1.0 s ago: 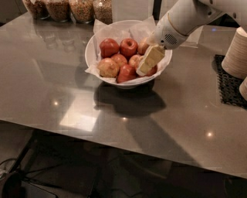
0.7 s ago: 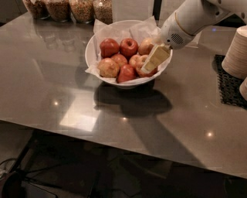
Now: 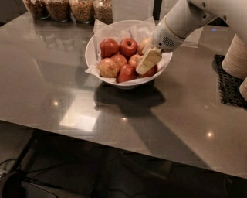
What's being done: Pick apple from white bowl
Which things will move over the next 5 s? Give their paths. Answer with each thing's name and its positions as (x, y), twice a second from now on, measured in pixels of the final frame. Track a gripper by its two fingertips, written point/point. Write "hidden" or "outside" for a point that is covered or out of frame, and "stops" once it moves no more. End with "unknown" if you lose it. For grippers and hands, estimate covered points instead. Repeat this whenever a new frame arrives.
red apple: (147, 66) (146, 67) (144, 67) (140, 66) (137, 66) (116, 50) (89, 22) (88, 14) (88, 6) (86, 0) (86, 6)
white bowl of apples: (129, 54) (129, 54) (127, 54) (125, 53) (123, 53) stops
robot gripper: (140, 72)/(140, 56) (138, 75)/(139, 58) (135, 76)/(136, 59) (131, 75)/(132, 58) (128, 74)/(129, 58) (107, 58)/(110, 43) (80, 33)/(86, 19) (78, 23)/(85, 12) (77, 13)/(84, 5) (74, 7)/(82, 0) (72, 12)/(81, 3)

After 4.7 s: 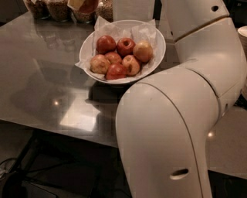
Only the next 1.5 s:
red apple: (85, 1) (87, 9) (87, 11) (92, 28)
robot gripper: (73, 8)/(81, 0) (71, 14)/(82, 5) (70, 15)/(82, 6) (76, 32)/(87, 22)

